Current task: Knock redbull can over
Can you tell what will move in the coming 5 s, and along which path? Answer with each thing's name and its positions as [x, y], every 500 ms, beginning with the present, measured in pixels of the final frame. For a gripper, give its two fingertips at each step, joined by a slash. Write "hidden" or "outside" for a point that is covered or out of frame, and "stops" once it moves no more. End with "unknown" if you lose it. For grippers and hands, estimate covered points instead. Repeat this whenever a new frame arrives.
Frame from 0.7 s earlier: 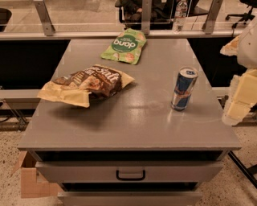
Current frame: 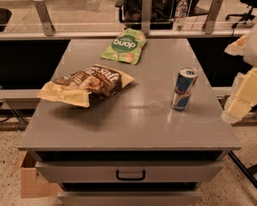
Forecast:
blue and silver Red Bull can: [184, 89] [184, 89] [184, 89] [184, 89] [184, 89] [184, 88] [189, 84] [192, 76] [191, 71] [188, 70] [184, 68]
white robot gripper with yellow fingers: [225, 119]/[226, 50] [237, 118]/[249, 62] [226, 119]/[245, 71] [205, 119]/[226, 75] [186, 111]/[206, 75] [172, 98]/[190, 77] [175, 88]/[190, 76] [180, 84]/[194, 68] [180, 80]/[192, 62] [178, 78]/[189, 59] [175, 78]/[180, 56]

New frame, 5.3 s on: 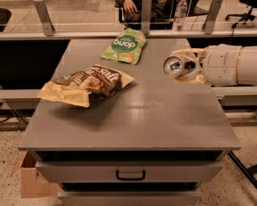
blue and silver Red Bull can: [180, 66] [171, 82] [171, 93] [172, 99] [152, 95] [132, 91] stops
white robot gripper with yellow fingers: [173, 77]/[172, 55] [172, 90]/[159, 74] [175, 100]/[159, 86] [176, 106]/[159, 93] [176, 109]/[152, 84] [177, 111]/[147, 73] [178, 111]/[147, 73] stops

